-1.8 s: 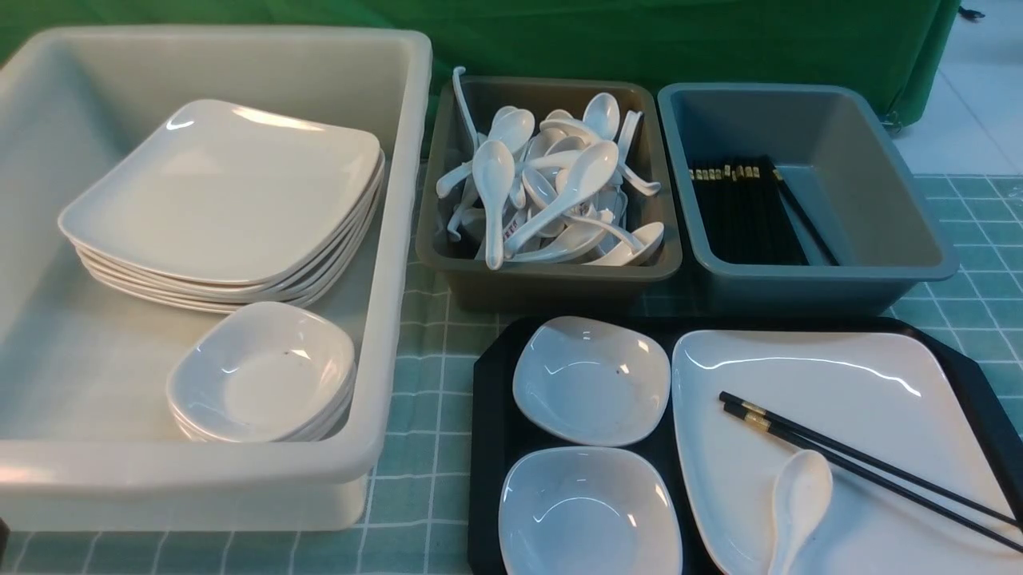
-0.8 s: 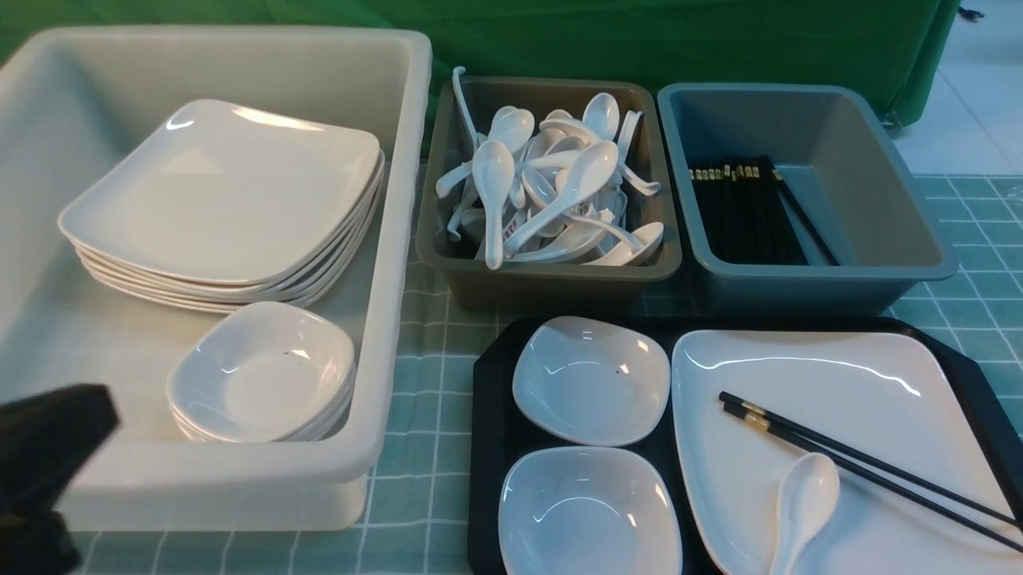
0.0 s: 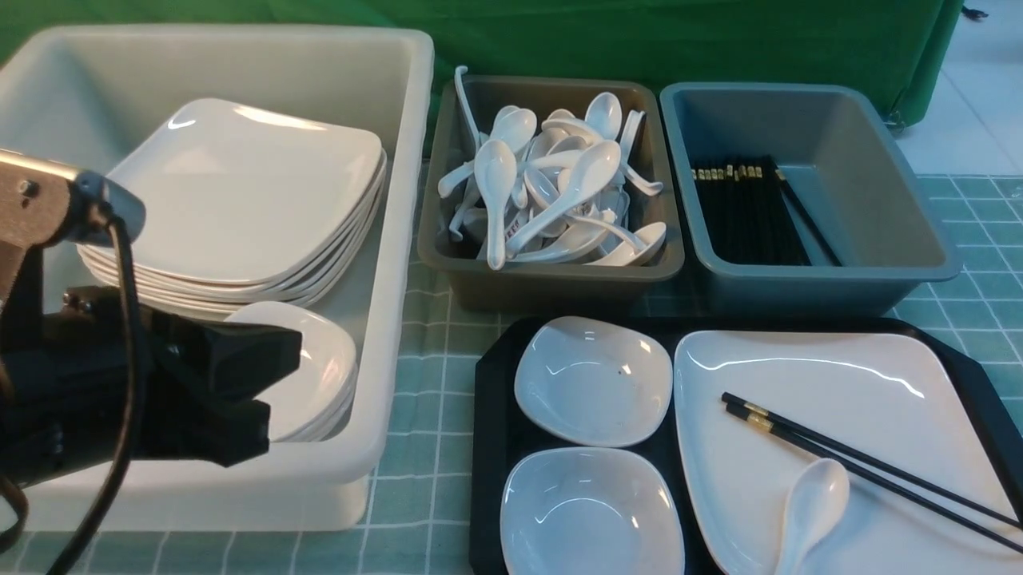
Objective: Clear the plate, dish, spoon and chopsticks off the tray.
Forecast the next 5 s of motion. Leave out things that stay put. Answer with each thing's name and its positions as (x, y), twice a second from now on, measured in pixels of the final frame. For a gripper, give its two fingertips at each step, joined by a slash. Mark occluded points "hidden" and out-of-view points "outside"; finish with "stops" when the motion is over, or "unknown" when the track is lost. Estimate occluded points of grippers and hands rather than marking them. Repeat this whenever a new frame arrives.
pair of black chopsticks: (873, 468) (873, 468) (874, 468) (878, 468) (881, 426) (846, 231) (801, 132) (783, 225) stops
white soup spoon: (812, 514) (805, 510) (806, 511) (807, 512) (803, 509) (812, 514) (812, 514) (802, 510) (798, 511) (749, 368) (701, 226)
robot's left gripper: (283, 350)/(286, 351) (297, 380)/(300, 381) (227, 504)/(229, 507) (224, 510)/(226, 514) (220, 499)/(223, 502) (164, 355)/(167, 358) (182, 398)/(185, 401) (186, 435)/(188, 438) (189, 444)/(192, 447) stops
robot's right gripper: outside (1021, 474)/outside (892, 495)/(927, 449) (873, 490)/(905, 449) (905, 492)/(912, 481) (817, 211)/(832, 205) (789, 131)/(826, 137) (858, 153)/(883, 151) (808, 507)/(889, 522) (767, 530)/(825, 544) (783, 457)/(797, 457)

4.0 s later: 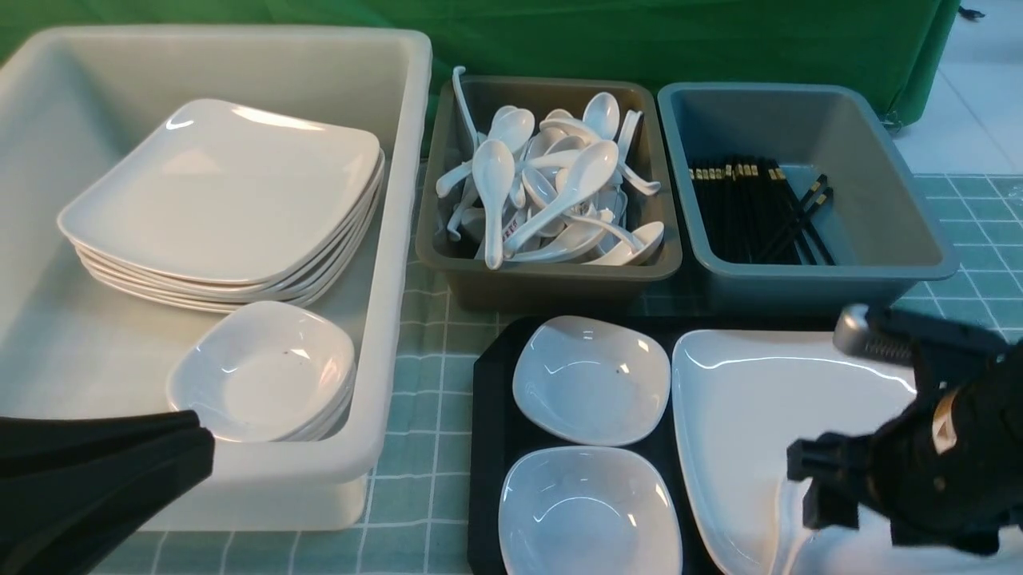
white soup spoon: (798, 511) (749, 368) (701, 226) (652, 83) (632, 159) (625, 166) stops
large white square plate: (844, 460) (844, 460) (844, 460) (844, 460) (844, 460) (844, 460) (843, 458) (842, 457) (869, 446) (529, 153) (308, 130)
robot's left gripper: (189, 444)/(192, 447) (197, 444)/(200, 448) (197, 444)/(200, 448) (183, 411)/(186, 415) (169, 402)/(172, 405) (160, 390)/(162, 393) (160, 390)/(162, 393) (160, 392)/(163, 395) (163, 399)/(166, 402) outside outside
robot's right gripper: (808, 507)/(889, 522) (767, 530)/(825, 544) (783, 457)/(797, 457) (633, 77)/(647, 78) (652, 107)/(690, 96) (750, 566)/(783, 508) outside/(759, 539) outside/(743, 546) (785, 462)/(791, 454) (494, 106)/(500, 95) (161, 122)/(161, 110)

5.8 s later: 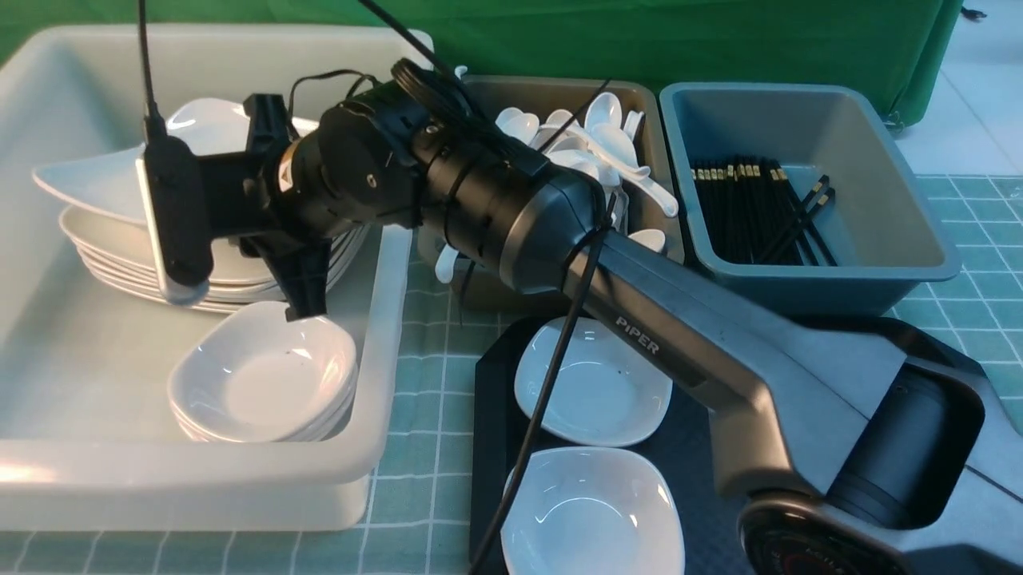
large white square plate: (195, 188) (182, 188) (203, 195) (216, 189) stops
small white dish: (590, 521) (590, 521) (590, 521) (590, 521) (590, 521) (590, 521) (590, 521) (590, 521) (600, 520) (560, 449) (380, 331)
robot's left gripper: outside outside outside outside (381, 469)/(383, 472) (638, 546)/(640, 549) (637, 566)/outside (627, 550)/outside outside outside (283, 353)/(283, 356)
robot's right gripper: (237, 234)/(235, 225) (224, 242)/(223, 234) (241, 280)/(252, 207) (402, 36)/(412, 24) (835, 229)/(839, 226) outside outside outside outside outside outside

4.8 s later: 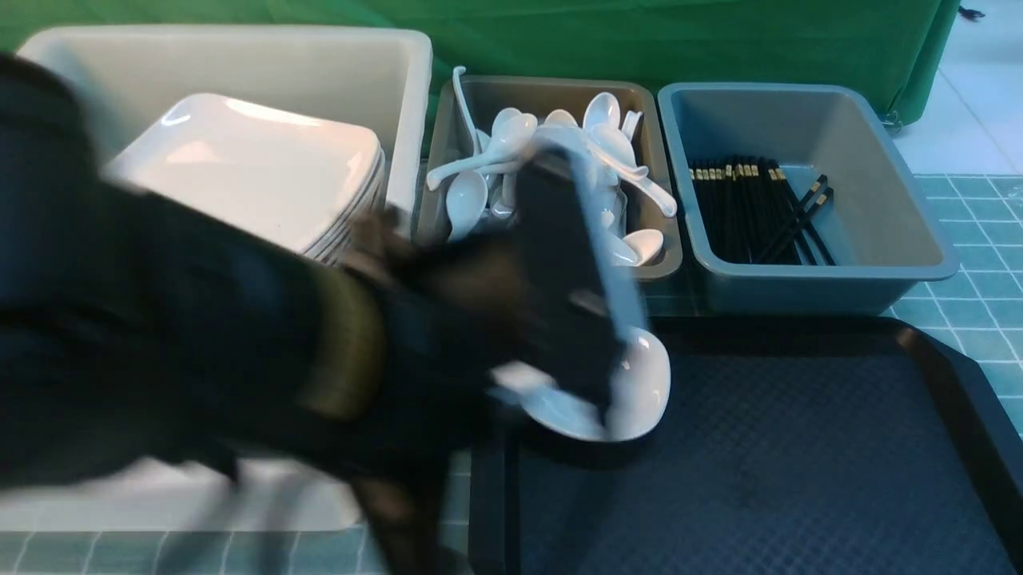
small white dish: (476, 343) (235, 313) (253, 355) (255, 364) stops
small white dish: (593, 377) (593, 377) (593, 377) (593, 377) (593, 377) (593, 377) (602, 362) (613, 343) (400, 264) (256, 315) (256, 358)
robot's left gripper: (493, 384)/(494, 388) (219, 346)/(219, 349) (249, 374)/(247, 391) (201, 328)/(232, 397) (364, 382)/(364, 384) (603, 425)/(603, 460) (605, 411)/(598, 463) (598, 443)/(597, 448) (430, 285)/(430, 288) (229, 352)/(229, 355) (247, 367)/(239, 396)

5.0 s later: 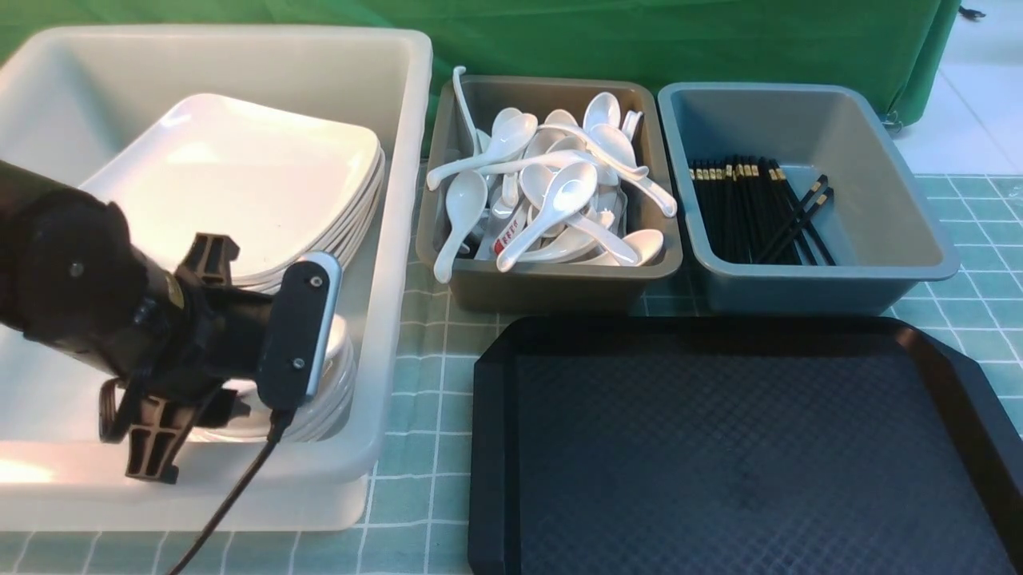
robot's left gripper: (247, 367)/(239, 396) (221, 298)/(256, 399) (36, 322)/(37, 323) (86, 413)/(88, 414) (142, 480)/(144, 481) (143, 482)/(145, 483) (144, 483)/(147, 485) (145, 484)/(147, 486) (145, 485)/(148, 487) (145, 485)/(148, 487) (54, 438)/(57, 439)

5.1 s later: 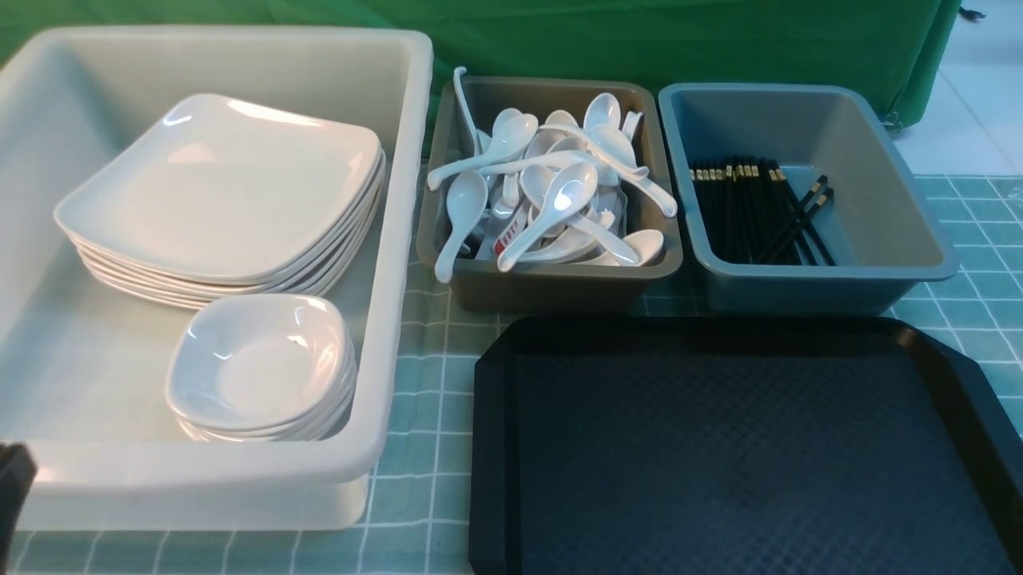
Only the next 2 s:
robot's left gripper: (20, 459)/(24, 459) outside/(2, 531) stops

